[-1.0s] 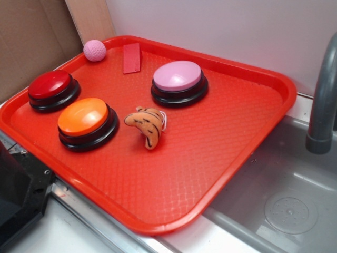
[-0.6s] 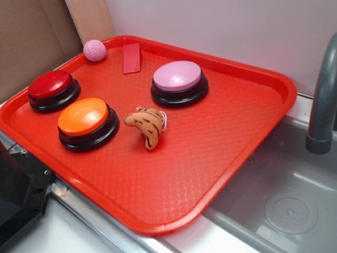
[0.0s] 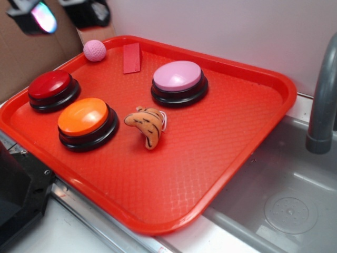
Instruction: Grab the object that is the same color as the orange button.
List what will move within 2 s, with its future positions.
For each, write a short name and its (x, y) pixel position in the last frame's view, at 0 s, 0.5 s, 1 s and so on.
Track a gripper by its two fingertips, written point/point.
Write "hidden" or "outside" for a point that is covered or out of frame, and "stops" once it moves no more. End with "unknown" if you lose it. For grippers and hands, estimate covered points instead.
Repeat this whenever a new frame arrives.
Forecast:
orange striped plush tiger: (147, 125) (147, 125) (147, 125) (149, 124) (140, 103)
robot's right gripper: (55, 40)/(98, 34) (125, 100)/(168, 94) (145, 124)/(187, 124) (149, 140)/(189, 144) (150, 130)/(178, 135)

